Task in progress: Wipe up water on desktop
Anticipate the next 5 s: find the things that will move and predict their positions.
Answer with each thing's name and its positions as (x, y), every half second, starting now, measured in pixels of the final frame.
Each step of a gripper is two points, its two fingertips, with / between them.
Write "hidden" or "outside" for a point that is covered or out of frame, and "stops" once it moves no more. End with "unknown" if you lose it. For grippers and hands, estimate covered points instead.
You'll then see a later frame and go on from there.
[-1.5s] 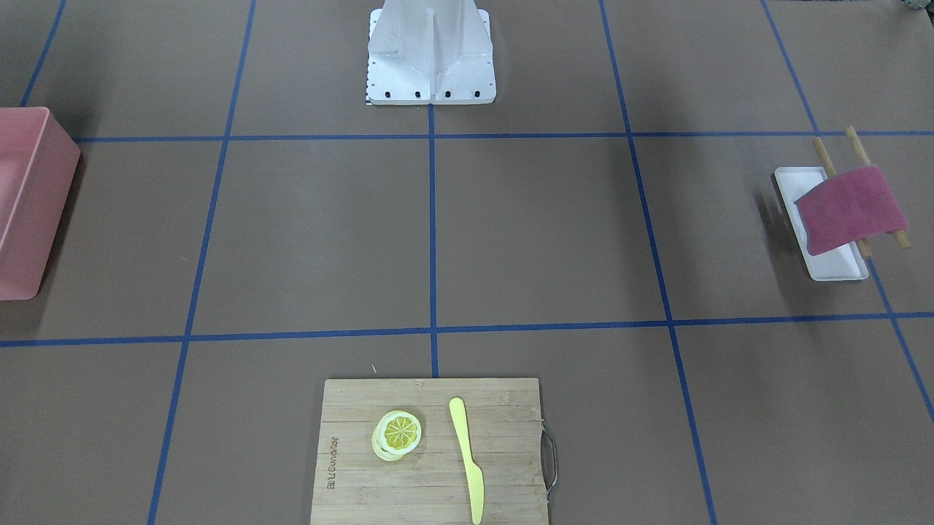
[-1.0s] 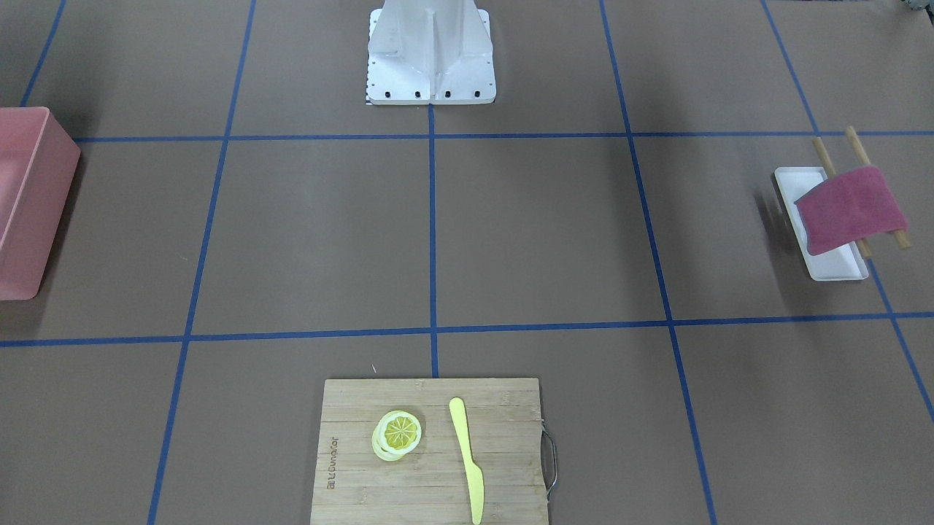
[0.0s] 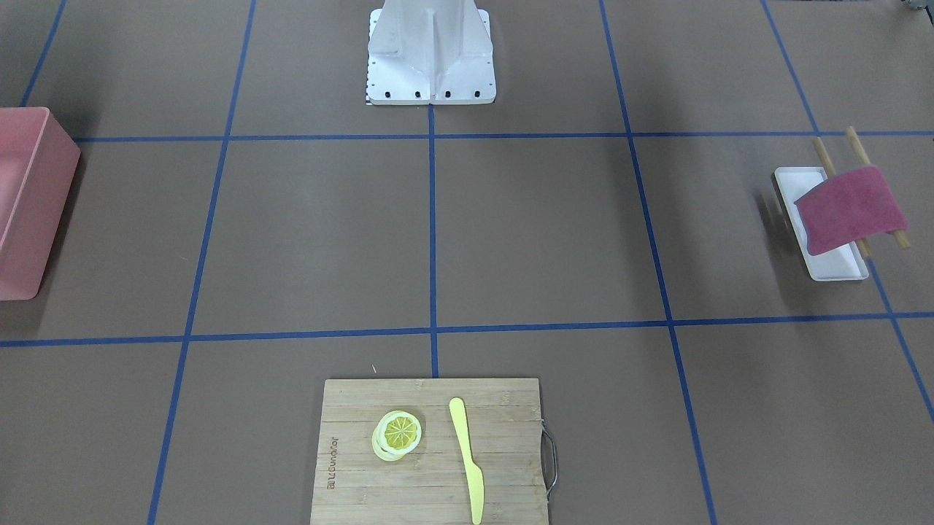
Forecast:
pink cloth: (849, 209) (849, 209) (849, 209) (849, 209) (849, 209) (849, 209) (850, 209) (851, 209) (840, 207) (777, 202) (613, 195)
robot's left gripper: outside outside/(924, 149) outside/(897, 154) outside/(895, 182) outside/(889, 197) (917, 202)/(875, 199) (904, 204)/(871, 200) (883, 203)/(881, 203) (872, 191)/(870, 190) (814, 186)/(812, 186) (597, 185)/(596, 185)

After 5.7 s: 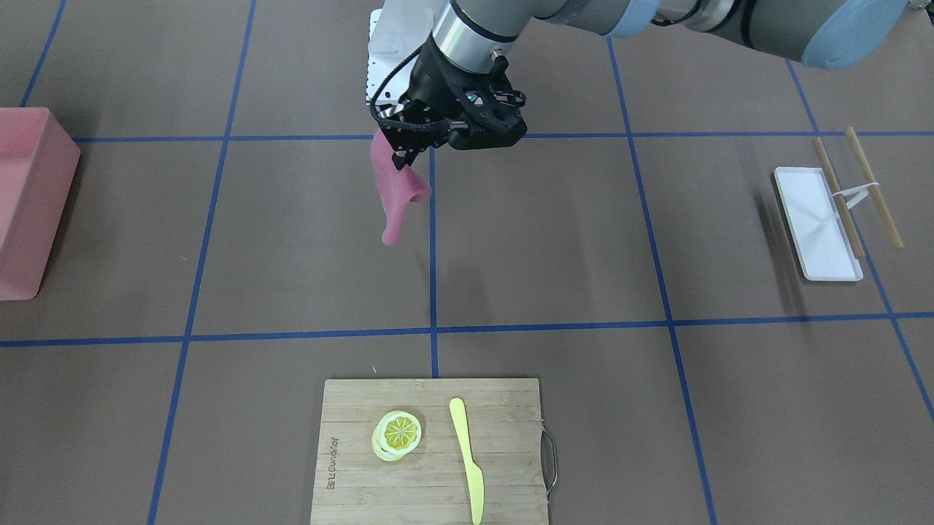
pink cloth: (395, 187) (371, 200) (348, 213) (331, 222) (319, 220) (309, 214) (300, 207) (291, 198) (286, 194) (301, 194) (340, 193)
robot's left gripper: (403, 166)/(401, 166) (370, 148)/(368, 149) (346, 191)/(344, 191) (329, 200)/(326, 201) (321, 203)/(319, 204) (313, 201)/(311, 202) (305, 191)/(303, 192) (300, 181)/(298, 182) (296, 171)/(294, 172) (294, 168)/(293, 169) (339, 165)/(315, 177)
robot's right gripper: outside (133, 86)/(88, 138) (201, 87)/(153, 138) (247, 110)/(197, 156) (275, 122)/(223, 164) (289, 128)/(237, 167) (292, 134)/(239, 172) (292, 142)/(239, 177) (283, 158)/(260, 173) (277, 163)/(274, 165) (282, 162)/(279, 164)

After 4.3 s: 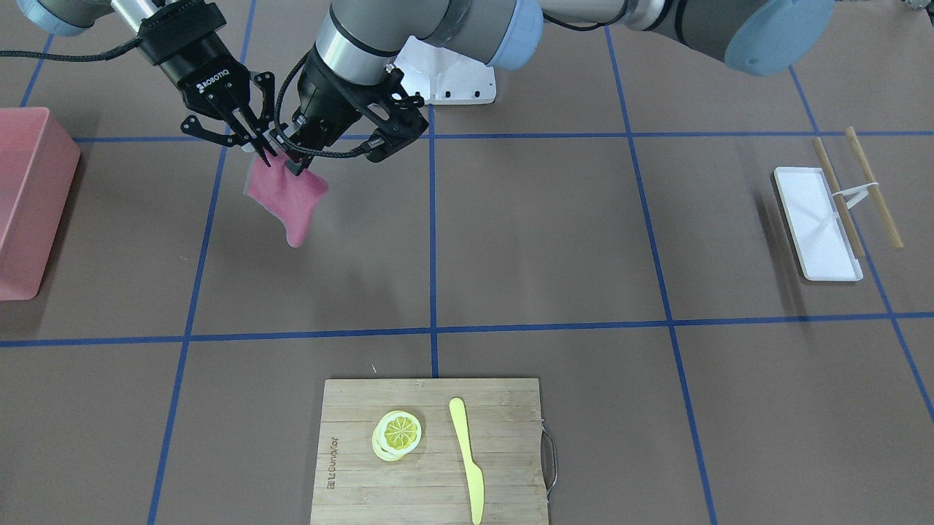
pink cloth: (285, 194) (323, 193) (362, 192) (401, 191) (382, 192) (371, 193) (362, 194) (357, 193) (359, 193) (355, 195) (351, 198)
robot's left gripper: (295, 169)/(293, 170) (303, 167)/(300, 168) (405, 168)/(366, 188) (522, 172)/(480, 183) (589, 175)/(544, 176) (645, 183)/(598, 179) (715, 199)/(668, 195) (737, 204)/(690, 200) (760, 208)/(711, 205) (805, 196)/(757, 191) (822, 199)/(774, 193)
robot's right gripper: (279, 163)/(272, 168) (278, 163)/(275, 164) (306, 160)/(303, 162) (393, 162)/(390, 163) (370, 178)/(367, 179) (249, 192)/(246, 192) (285, 192)/(282, 192) (390, 172)/(388, 172) (310, 185)/(307, 186) (317, 180)/(314, 180) (350, 190)/(347, 190)

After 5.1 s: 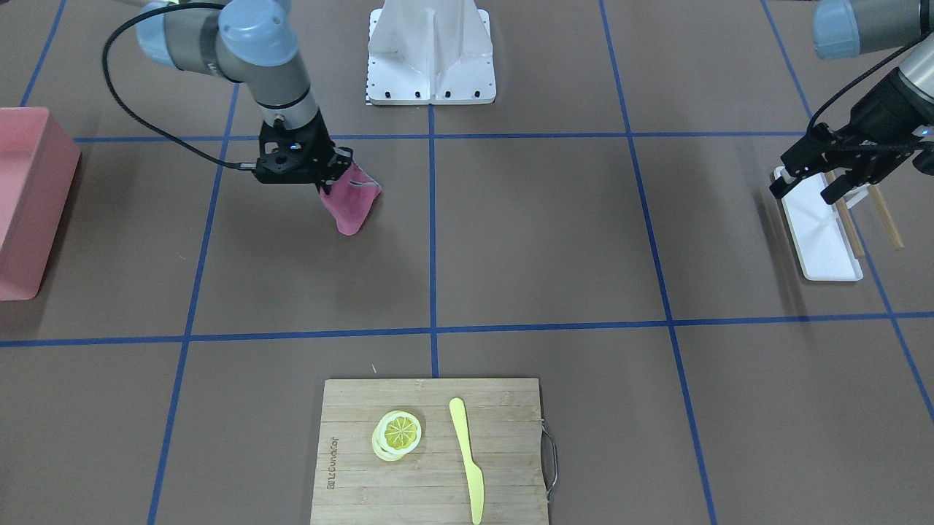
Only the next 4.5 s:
pink cloth: (350, 198) hidden hidden hidden hidden hidden (6, 190) stops
robot's left gripper: (822, 201)/(775, 195) (824, 198)/(776, 192) (824, 194)/(776, 186) (822, 192)/(774, 184) (827, 194)/(778, 186) outside/(879, 199) outside outside outside outside
robot's right gripper: (327, 192)/(324, 192) (186, 188)/(183, 188) (5, 151)/(1, 152) outside outside outside outside outside outside outside

